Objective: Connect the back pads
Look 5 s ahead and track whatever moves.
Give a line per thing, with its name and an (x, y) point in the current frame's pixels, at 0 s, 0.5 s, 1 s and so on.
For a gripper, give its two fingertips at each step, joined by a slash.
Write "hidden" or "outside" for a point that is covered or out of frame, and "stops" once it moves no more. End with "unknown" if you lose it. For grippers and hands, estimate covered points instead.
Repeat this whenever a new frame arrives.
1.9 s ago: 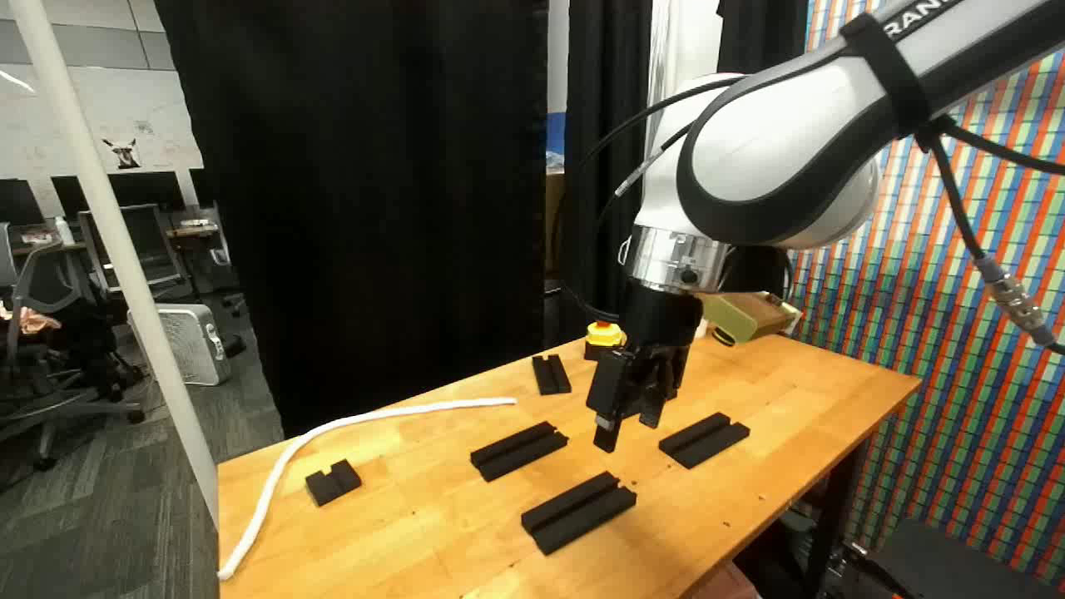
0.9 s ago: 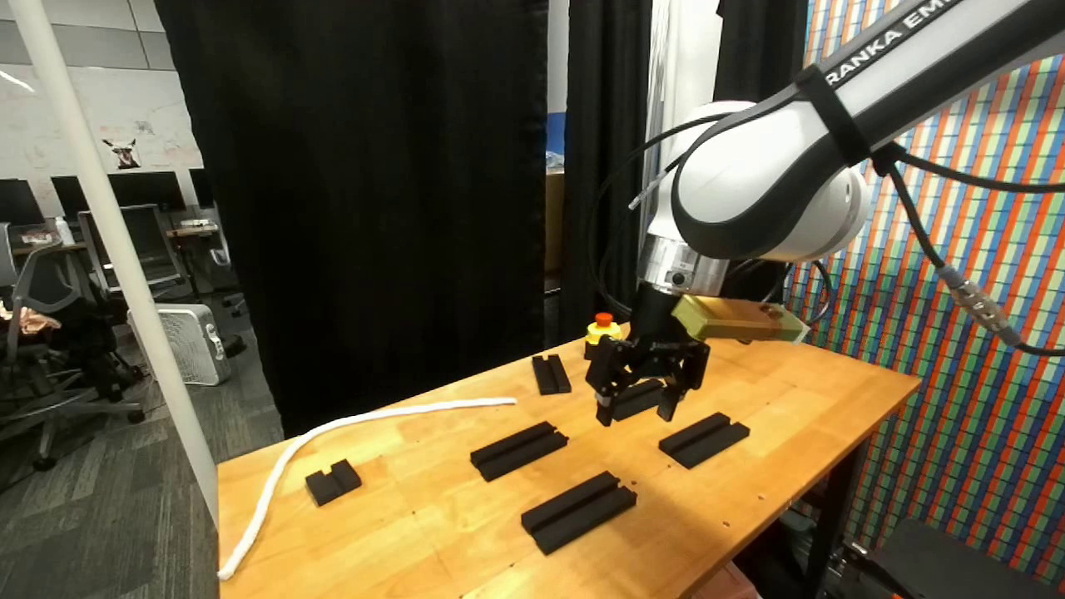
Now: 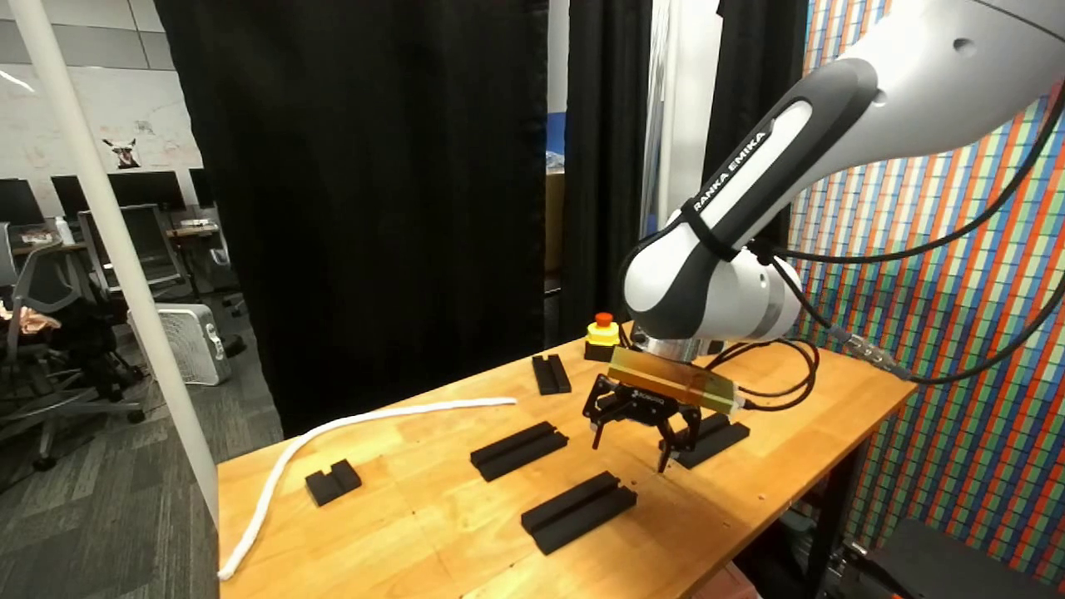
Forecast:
gripper: (658, 467)/(598, 447) (648, 477)/(595, 444) (676, 476)/(636, 436) (717, 458)/(690, 421) (713, 442)/(681, 411) (698, 437)/(659, 410) (698, 454)/(654, 429) (694, 457)/(649, 432) (651, 473)/(605, 445) (647, 475)/(603, 445) (713, 481)/(667, 449)

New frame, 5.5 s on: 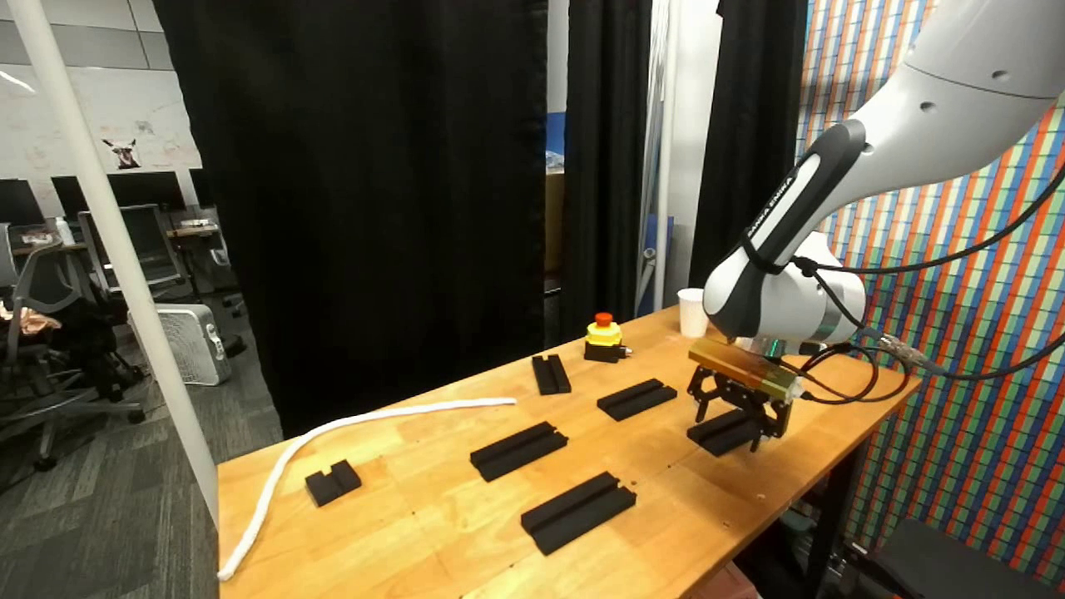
black grooved pad: (730, 431) (732, 431) (732, 431) (732, 431) (722, 432) (691, 436) (651, 449) (648, 457) (656, 463) stops
gripper: (751, 448)/(701, 422) (777, 440)/(726, 413) (762, 438)/(715, 409) (758, 451)/(711, 424) (729, 453)/(693, 433) (693, 458)/(661, 439) (638, 470)/(606, 449) (642, 482)/(610, 460) (648, 490)/(616, 467) stops

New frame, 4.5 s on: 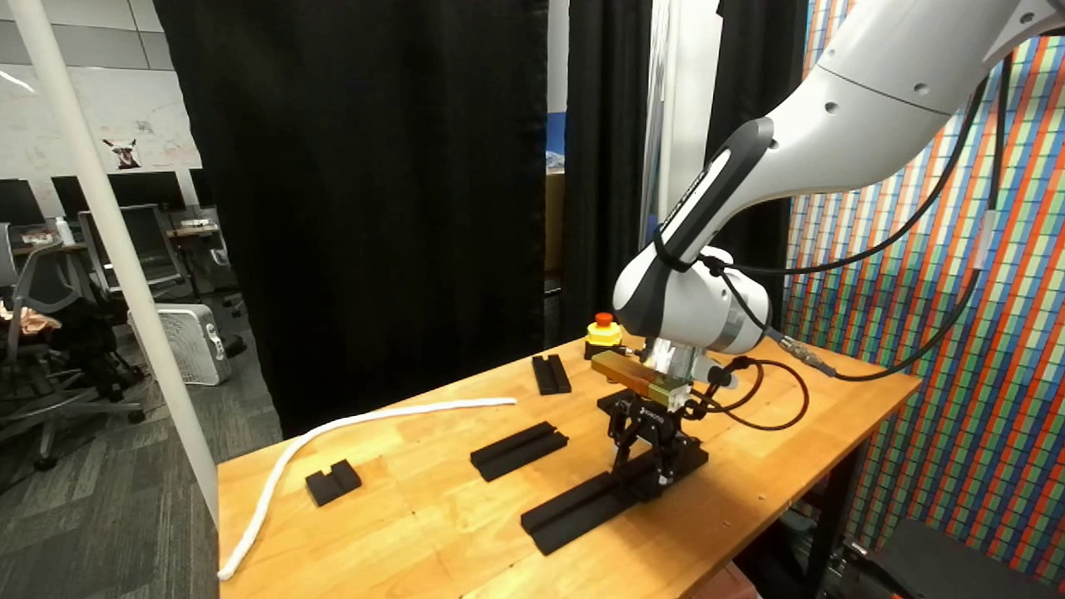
black grooved pad: (661, 468) (654, 469) (641, 474) (636, 474) (624, 476) (618, 476) stops
black grooved pad: (579, 513) (573, 514) (559, 519) (555, 520) (543, 526) (536, 529) stops
gripper: (653, 495)/(621, 473) (646, 495)/(615, 471) (630, 497)/(600, 471) (626, 501)/(596, 475) (615, 503)/(585, 477) (601, 516)/(561, 482) (594, 518)/(549, 486) (619, 461)/(564, 440) (596, 395)/(547, 377) (557, 415)/(517, 393) (525, 436)/(495, 409)

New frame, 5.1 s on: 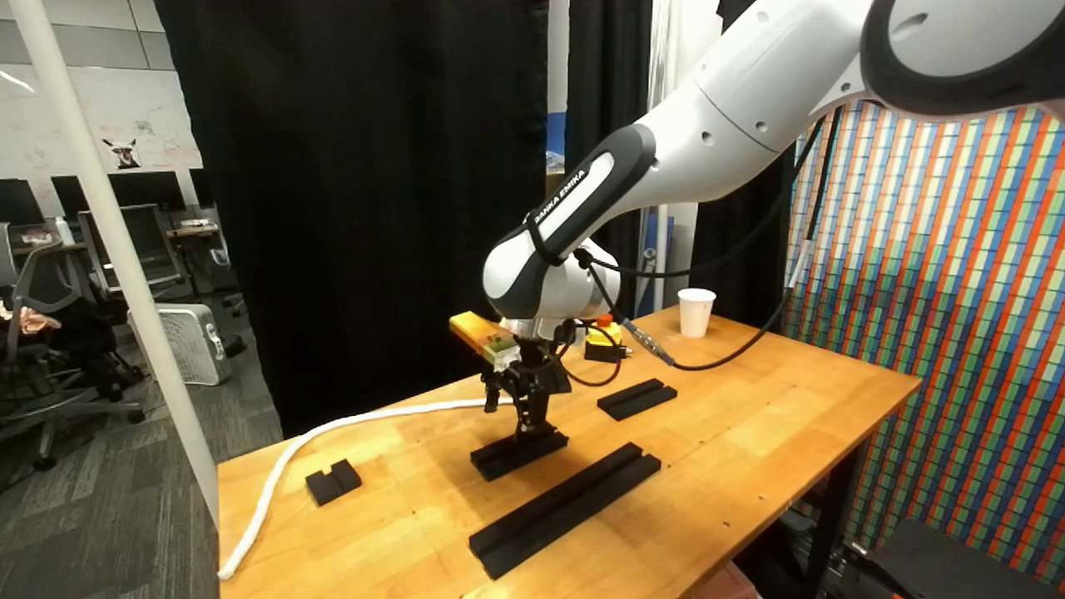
black grooved pad: (519, 451) (519, 451) (519, 451) (519, 450) (521, 446) (569, 438) (632, 397) (662, 387) (668, 396) (656, 420) (658, 431)
gripper: (521, 439)/(492, 411) (505, 460)/(483, 433) (497, 469)/(476, 443) (493, 477)/(472, 451) (493, 471)/(477, 449) (544, 466)/(525, 445) (622, 423)/(595, 407) (668, 406)/(637, 393) (669, 422)/(636, 407) (651, 446)/(619, 428) (654, 456)/(622, 437)

